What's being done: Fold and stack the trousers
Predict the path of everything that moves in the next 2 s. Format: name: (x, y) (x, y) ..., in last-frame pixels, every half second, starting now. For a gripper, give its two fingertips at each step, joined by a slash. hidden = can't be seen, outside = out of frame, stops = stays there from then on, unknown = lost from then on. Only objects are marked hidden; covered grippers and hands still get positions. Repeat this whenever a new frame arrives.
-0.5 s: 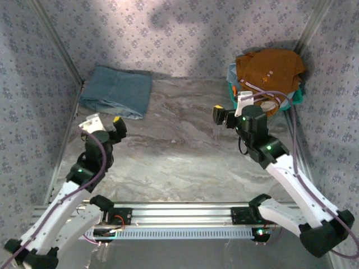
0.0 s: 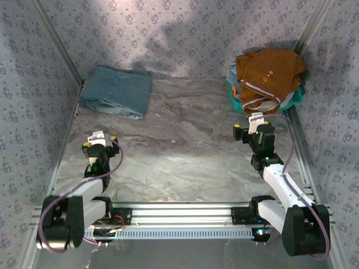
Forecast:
robot's left gripper: (91, 143)/(111, 138) (100, 131)/(119, 128) stops

